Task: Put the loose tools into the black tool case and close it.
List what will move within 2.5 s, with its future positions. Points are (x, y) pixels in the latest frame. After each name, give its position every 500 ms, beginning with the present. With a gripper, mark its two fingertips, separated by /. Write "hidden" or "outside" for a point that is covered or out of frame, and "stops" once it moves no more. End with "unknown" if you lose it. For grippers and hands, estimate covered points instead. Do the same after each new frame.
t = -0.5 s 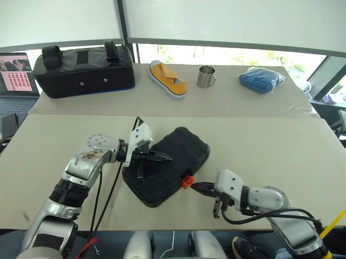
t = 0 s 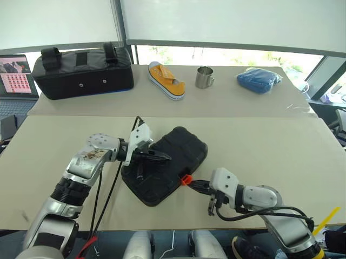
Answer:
left gripper: (171, 158)/(169, 160) (172, 159)/(170, 160) (174, 160)/(171, 162) (174, 161)/(171, 162) (174, 161)/(171, 163) (146, 151)/(151, 165)
right gripper: (188, 183)/(187, 185) (186, 180)/(186, 182) (184, 178)/(184, 180) (182, 180)/(182, 181) (180, 181)/(180, 183) (205, 176)/(198, 190)

